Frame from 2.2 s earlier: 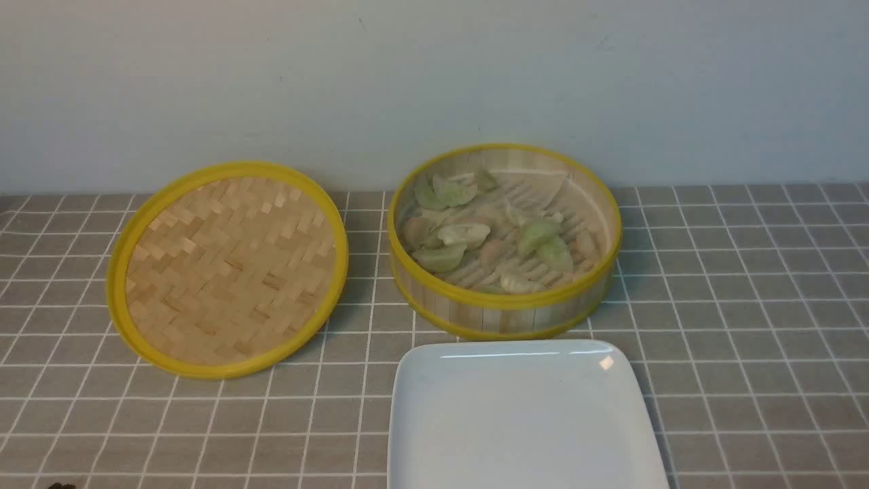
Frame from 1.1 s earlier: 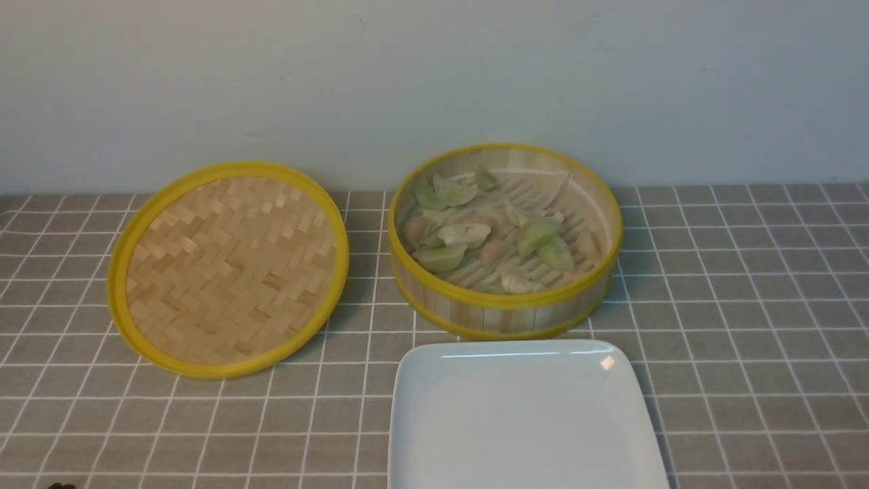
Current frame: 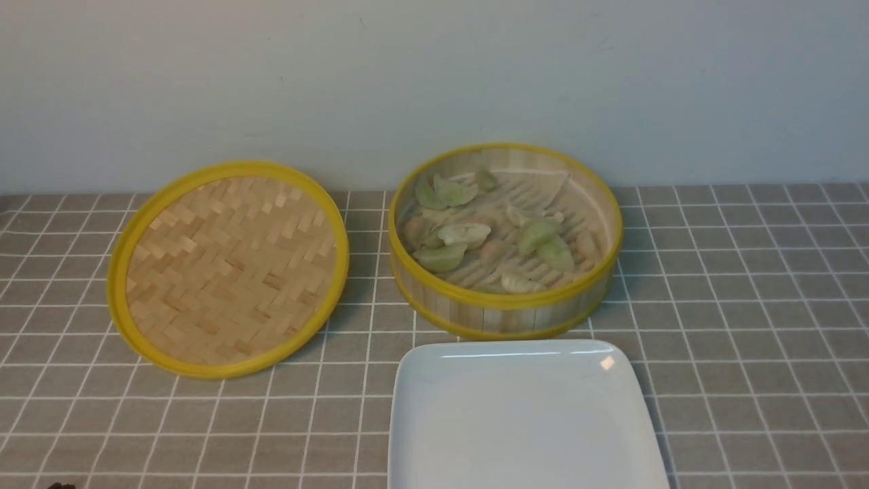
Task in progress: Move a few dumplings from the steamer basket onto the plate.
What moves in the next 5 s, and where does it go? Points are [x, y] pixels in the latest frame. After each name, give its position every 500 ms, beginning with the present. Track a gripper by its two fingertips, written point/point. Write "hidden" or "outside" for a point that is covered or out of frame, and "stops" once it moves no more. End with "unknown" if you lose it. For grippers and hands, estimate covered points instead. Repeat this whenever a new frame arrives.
green dumpling: [536, 235] [536, 235] [536, 235] [536, 235] [536, 235] hidden [531, 232] [531, 232] [510, 230] [500, 230] [500, 230]
robot's left gripper: outside [41, 426]/[41, 426] outside [205, 330]/[205, 330] [250, 338]/[250, 338] [248, 335]/[248, 335] [244, 333]/[244, 333] [245, 330]/[245, 330] [254, 289]/[254, 289] [399, 221]/[399, 221] [453, 239]/[460, 244]
robot's right gripper: outside outside [812, 174]/[812, 174] [658, 143]/[660, 142] [571, 223]/[601, 214] [539, 250]/[577, 234] [548, 262]/[569, 251] [559, 274]/[572, 268] [569, 150]/[585, 144] [564, 368]/[581, 361] [554, 409]/[599, 387]

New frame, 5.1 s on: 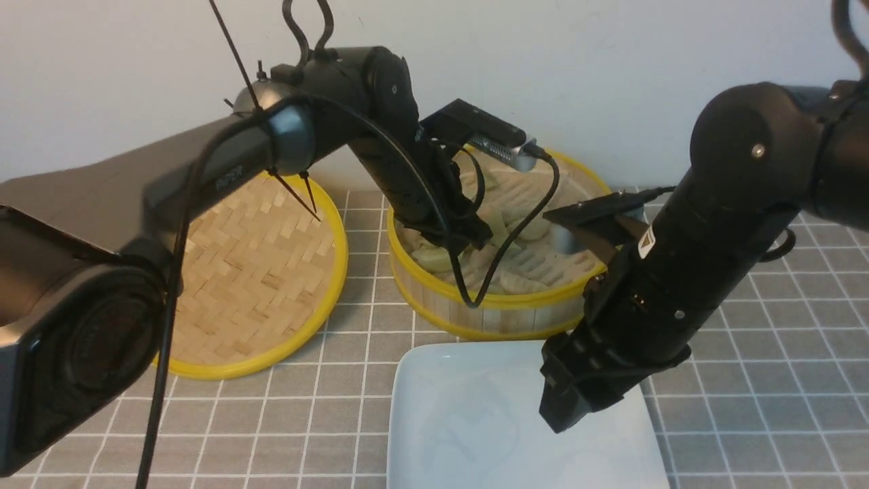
pale green dumpling: [440, 257] hidden hidden hidden [493, 405] [511, 418] stops
robot's left gripper: [451, 238]/[462, 246] [439, 244]/[462, 266] [438, 242]/[454, 255] [452, 259]/[474, 270] [489, 394]/[514, 417] [485, 334]/[488, 337] [366, 352]/[367, 353] [314, 394]/[316, 395] [306, 380]/[307, 381] [78, 462]/[79, 462] outside
robot's right gripper: [555, 412]/[602, 389] [556, 412]/[603, 389] [558, 411]/[604, 388] [679, 327]/[727, 298] [855, 397]/outside outside outside stops

